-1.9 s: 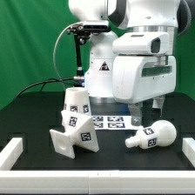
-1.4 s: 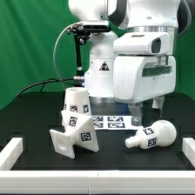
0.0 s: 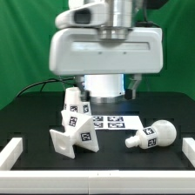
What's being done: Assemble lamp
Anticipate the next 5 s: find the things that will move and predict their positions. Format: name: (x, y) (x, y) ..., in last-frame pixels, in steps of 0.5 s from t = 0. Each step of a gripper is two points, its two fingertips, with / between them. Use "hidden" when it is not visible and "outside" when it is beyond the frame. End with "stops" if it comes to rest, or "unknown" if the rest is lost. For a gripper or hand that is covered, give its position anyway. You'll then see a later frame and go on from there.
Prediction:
gripper: (85, 100)/(122, 99) (81, 103)/(118, 102) (50, 113)/(81, 115) (43, 118)/(71, 121) (39, 123)/(65, 128) (39, 128)/(64, 133) (40, 130)/(65, 135) (46, 126)/(69, 129) (48, 128)/(71, 133) (54, 141)/(76, 147) (55, 141)/(74, 146)

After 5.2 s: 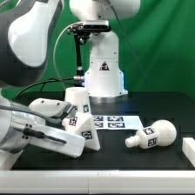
white lamp base: (77, 134) (77, 125) (82, 117) (100, 120) (128, 126) (156, 132) (166, 147) (171, 157) (175, 159) stops
gripper: (56, 141)/(73, 146) (56, 124)/(76, 126) (53, 124)/(75, 124) (97, 105)/(127, 104) (113, 111)/(144, 110) (141, 115)/(172, 115) (153, 131)/(184, 132) (157, 143)/(187, 144) (160, 144)/outside (159, 144)/outside (167, 116)/outside

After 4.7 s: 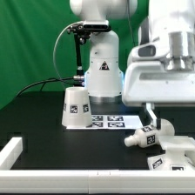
gripper: (161, 127)/outside (163, 119)/outside (173, 113)/outside (176, 109)/(193, 107) (181, 116)/(180, 111) (183, 117)/(173, 111) (180, 121)/(161, 114) (170, 132)/(150, 122) (165, 140)/(147, 129) (163, 139)/(148, 130) (162, 139)/(148, 130)

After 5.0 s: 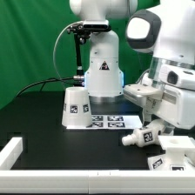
white lamp bulb: (150, 134) (152, 130) (154, 132) (155, 133) (155, 133) (156, 132) (148, 129) (145, 130) (143, 131) (139, 130) (137, 130)
gripper: (162, 139)/(148, 130) (149, 130)/(153, 125) (147, 130)/(158, 127) (145, 131)/(159, 127) (141, 138)/(156, 133) (144, 137)/(153, 134) (138, 130)/(152, 130) (134, 130)/(151, 131) (127, 125)/(156, 127) (123, 119)/(154, 122) (120, 115)/(150, 120)

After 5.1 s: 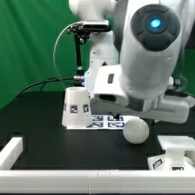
white lamp bulb: (136, 130) (137, 130) (137, 130) (136, 130) (133, 130) (141, 115) (154, 95) (162, 85) (167, 87) (172, 91) (176, 96)
gripper: (120, 117)/(150, 122) (116, 118)/(147, 122) (121, 120)/(151, 126) (120, 127)/(149, 133) (123, 128)/(146, 134) (127, 118)/(152, 123) (142, 90)/(170, 92) (148, 84)/(180, 82) (150, 78)/(184, 75) (162, 84)/outside (163, 88)/outside

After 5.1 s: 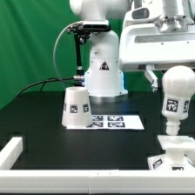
white lamp bulb: (177, 97) (177, 104) (177, 111) (176, 114) (176, 114) (176, 114) (176, 114) (175, 115) (175, 115) stops
gripper: (162, 91)/outside (165, 97)/outside (164, 105)/outside (159, 106)/outside (156, 100)/outside (159, 107)/outside (161, 108)/(193, 107) (161, 108)/(193, 108) (172, 108)/(187, 109) (168, 107)/outside (162, 106)/outside

